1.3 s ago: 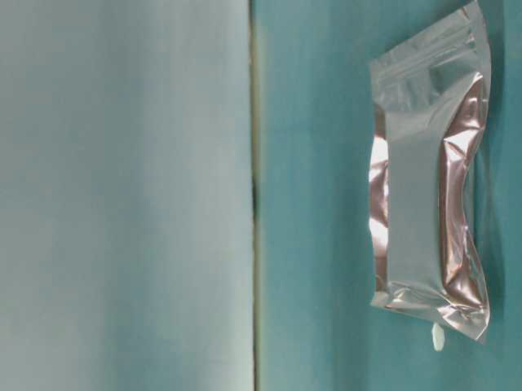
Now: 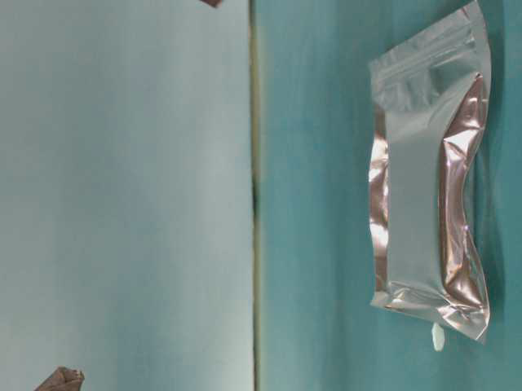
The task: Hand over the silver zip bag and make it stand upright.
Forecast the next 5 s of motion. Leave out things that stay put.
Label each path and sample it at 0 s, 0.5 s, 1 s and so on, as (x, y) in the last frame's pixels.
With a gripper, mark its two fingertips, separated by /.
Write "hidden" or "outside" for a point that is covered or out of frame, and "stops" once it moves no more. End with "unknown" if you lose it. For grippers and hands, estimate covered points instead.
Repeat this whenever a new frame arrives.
silver zip bag: (429, 184) (429, 184) (429, 184) (429, 184) (390, 175) (350, 166) (311, 157) (281, 147) (257, 144) (260, 169) (270, 178)
left gripper: (216, 6)/(219, 2) (274, 45)/(289, 27) (332, 84)/(359, 51) (389, 124)/(428, 75) (334, 126)/(359, 92) (278, 128)/(289, 109) (221, 130)/(218, 127) (193, 140)/(190, 139) (171, 152)/(170, 152) (182, 170)/(180, 170) (194, 180)/(192, 180)
right gripper: (80, 374)/(64, 369) (82, 373)/(66, 368) (85, 371)/(69, 366) (87, 370)/(72, 365) (86, 377)/(73, 372) (86, 383)/(73, 380) (85, 389)/(74, 388) outside outside outside outside

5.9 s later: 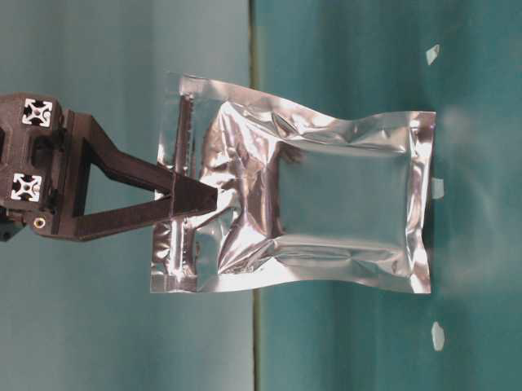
right gripper: outside (281, 389)/(262, 369) (336, 335)/(307, 320) (372, 278)/(337, 269) (383, 236)/(345, 231) (391, 203)/(351, 202) (380, 198)/(346, 199) (377, 199)/(351, 200) (383, 196)/(362, 198) (389, 194)/(373, 196) (390, 193)/(376, 196)

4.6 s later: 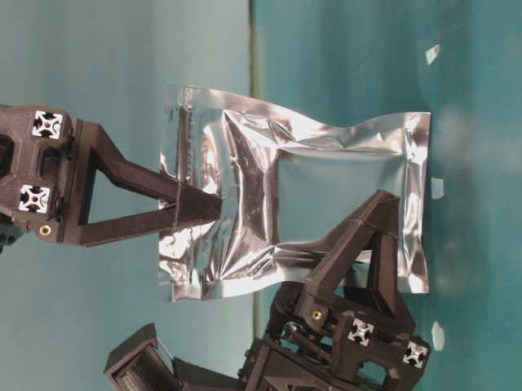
left gripper: (221, 208)/(219, 207) (212, 209)/(213, 206) (203, 210)/(207, 204) (164, 201)/(166, 196) (88, 169)/(85, 167) (51, 142)/(47, 138) outside outside outside outside (38, 8)/(45, 2)

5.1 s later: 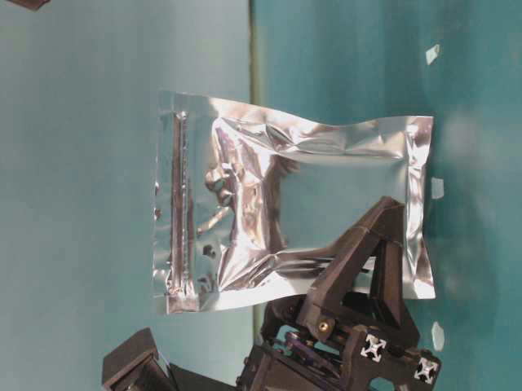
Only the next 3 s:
left gripper: (38, 8)/(45, 2) (37, 12)/(45, 6) (33, 17)/(44, 10) (32, 18)/(42, 11) (32, 18)/(42, 11) (36, 17)/(46, 9) (38, 16)/(47, 9)

